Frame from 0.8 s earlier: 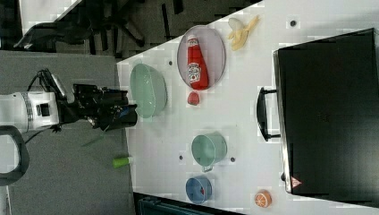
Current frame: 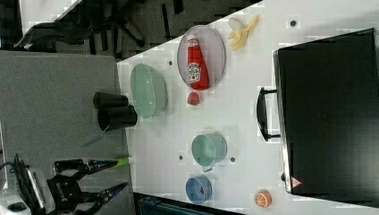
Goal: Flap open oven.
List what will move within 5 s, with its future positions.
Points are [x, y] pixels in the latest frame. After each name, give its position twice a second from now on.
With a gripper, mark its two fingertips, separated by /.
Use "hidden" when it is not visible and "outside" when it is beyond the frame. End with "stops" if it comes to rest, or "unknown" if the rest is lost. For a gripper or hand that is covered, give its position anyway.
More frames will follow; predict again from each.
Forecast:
oven door with black handle: [274, 113] [274, 113] [274, 113] [274, 113] [274, 113] [273, 113] [271, 113] [270, 113] [268, 112] stops
black robot gripper: [128, 183]/[118, 162] [154, 163]/[148, 150] [190, 142]/[186, 137] [253, 120]/[248, 117] [274, 125]/[270, 124] [277, 124]/[272, 124] [271, 120]/[267, 120] [266, 116]/[261, 116] [260, 117]/[256, 117] [255, 119]/[252, 119] [242, 113]/[239, 113]

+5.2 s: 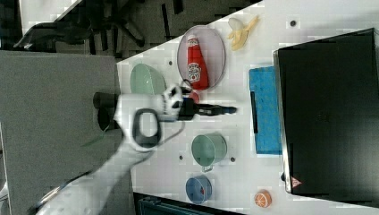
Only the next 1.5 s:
black robot gripper: [237, 110]/[234, 110] [182, 118]/[183, 113] [127, 126]/[133, 116] [118, 127]/[123, 117]

